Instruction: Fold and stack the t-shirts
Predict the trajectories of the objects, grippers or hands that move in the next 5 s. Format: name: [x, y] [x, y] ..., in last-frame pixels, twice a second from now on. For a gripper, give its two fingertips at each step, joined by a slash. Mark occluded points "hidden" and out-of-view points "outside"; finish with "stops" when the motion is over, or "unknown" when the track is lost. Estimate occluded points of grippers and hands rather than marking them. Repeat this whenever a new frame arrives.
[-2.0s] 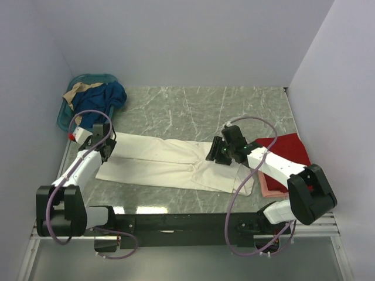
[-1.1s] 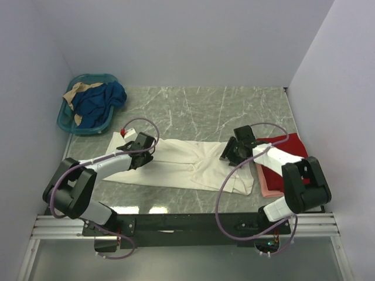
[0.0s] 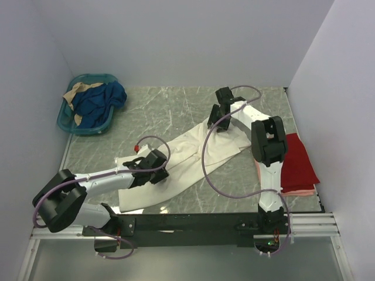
white t-shirt: [183, 164] [184, 162] [185, 162] [180, 158] [178, 155] [179, 153] [179, 153] [184, 152] [187, 154] [189, 156] [190, 157]
robot's left gripper: [163, 176]/[168, 173] [155, 166]/[161, 164] [142, 172]/[148, 169] [132, 175]/[136, 170] [134, 180]/[138, 174] [138, 175]/[142, 170] [147, 188]/[151, 185] [158, 189]/[161, 186] [168, 190]/[171, 188] [171, 198]/[173, 198] [165, 194]/[170, 193]
robot's right gripper: [209, 128]/[218, 131] [221, 137]/[229, 141] [221, 147]/[229, 151] [219, 140]/[226, 144] [216, 126]/[223, 130] [214, 115]/[222, 118] [216, 119]/[225, 122] [212, 121]/[220, 124] [216, 113]/[224, 116] [216, 110]/[224, 113] [218, 110]/[227, 113]

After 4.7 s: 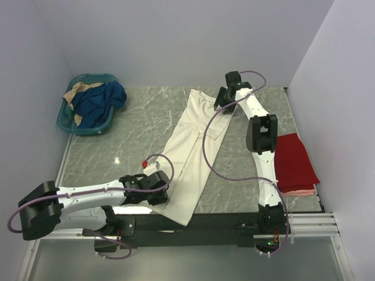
white t-shirt: [190, 157] [190, 157] [191, 156] [198, 152] [203, 149] stops
robot's left gripper: [166, 200]/[169, 200] [165, 187]/[171, 186] [171, 191]/[174, 191] [183, 190]/[187, 189] [202, 186]/[205, 184] [193, 186]/[198, 185] [182, 193]/[187, 193] [177, 196]/[182, 196] [168, 194]/[176, 193] [167, 199]/[175, 198] [167, 201]/[174, 200]
robot's right gripper: [215, 110]/[224, 113] [217, 112]/[226, 116] [211, 125]/[220, 128] [209, 115]/[218, 118] [212, 108]/[221, 111] [213, 105]/[223, 109] [220, 107]/[230, 111] [222, 138]/[233, 143] [220, 179]/[229, 183] [224, 201]/[232, 205] [225, 210]/[232, 213]

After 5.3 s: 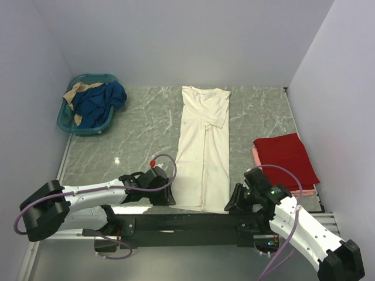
white t-shirt: [203, 150] [203, 151] [203, 152] [203, 147] [203, 137] [203, 130] [203, 128] [203, 127] [203, 126] [203, 128] [201, 132]
robot's left gripper: [169, 204]/[174, 203] [172, 206]/[172, 206] [173, 210]/[173, 210] [180, 185]/[180, 185] [187, 148]/[187, 148] [184, 136]/[184, 136] [184, 126]/[184, 126] [177, 124]/[184, 120] [186, 131]/[186, 131] [181, 158]/[181, 158] [179, 165]/[179, 165]
robot's right gripper: [225, 210]/[229, 212] [224, 209]/[224, 209] [226, 210]/[226, 210] [223, 188]/[223, 188] [226, 150]/[226, 150] [226, 136]/[226, 136] [227, 125]/[227, 125] [225, 118]/[232, 124] [212, 132]/[220, 136] [216, 155]/[224, 159] [217, 163]/[225, 166]

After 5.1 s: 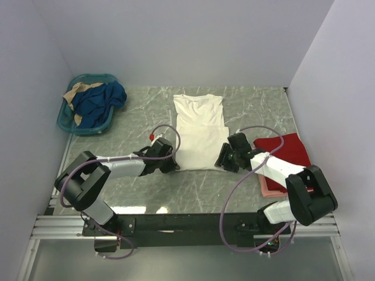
white t-shirt: [200, 133] [200, 135] [200, 135] [200, 135] [199, 136] [196, 140] [190, 155] [189, 160] stops
robot's left gripper: [179, 167]/[179, 167] [171, 185]/[171, 185] [165, 169]/[171, 166] [169, 171]/[175, 168] [174, 169]/[177, 168] [170, 171]/[170, 171] [161, 192]/[161, 192] [156, 190]/[161, 187] [167, 170]/[168, 169] stops
robot's right gripper: [215, 165]/[224, 168] [209, 183]/[218, 185] [224, 165]/[233, 170] [224, 169]/[232, 173] [227, 171]/[228, 172] [226, 173]/[226, 173] [216, 198]/[216, 198] [200, 160]/[210, 161] [170, 107]/[179, 106] [165, 116]/[171, 115] [164, 119]/[170, 118]

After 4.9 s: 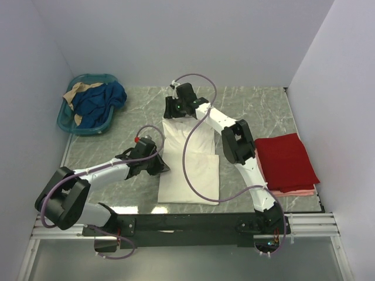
robot's left gripper: [168, 169]/[169, 169] [168, 171]/[169, 170] [168, 173]/[168, 173] [169, 172]/[169, 172] [168, 170]/[170, 169] [190, 167]/[194, 166] [200, 181]/[203, 181] [201, 182]/[204, 182] [202, 182]/[204, 182] [199, 178]/[205, 177] [171, 167]/[178, 164]
robot's right gripper: [164, 118]/[170, 117] [167, 120]/[168, 120] [170, 117]/[170, 117] [174, 113]/[174, 113] [189, 107]/[195, 108] [217, 112]/[223, 114] [213, 120]/[218, 122] [213, 120]/[213, 120] [213, 115]/[213, 115] [214, 117]/[222, 119] [223, 121]/[233, 125]

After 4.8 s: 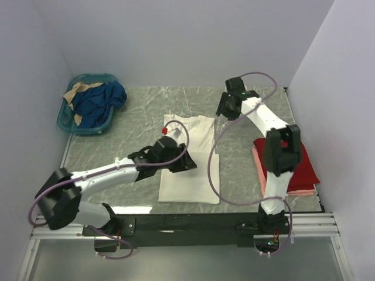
white t-shirt: [189, 160] [189, 160] [189, 160] [189, 160] [189, 160] [189, 160] [189, 160] [189, 160] [190, 161] [189, 151] [189, 143]
robot's left gripper: [189, 167]/[196, 166] [159, 170]/[167, 167] [149, 189]/[155, 184] [148, 194]/[154, 189] [153, 201]/[160, 197] [158, 202]/[165, 197] [160, 199]/[165, 196] [161, 199]/[161, 199] [164, 200]/[164, 200] [163, 170]/[163, 170] [165, 137]/[165, 137]
robot's right gripper: [219, 116]/[228, 119] [220, 148]/[229, 151] [216, 185]/[224, 188] [214, 199]/[222, 201] [215, 202]/[223, 205] [214, 202]/[222, 205] [214, 201]/[217, 203] [216, 202]/[216, 202] [221, 199]/[221, 199] [217, 171]/[217, 171] [213, 132]/[213, 132]

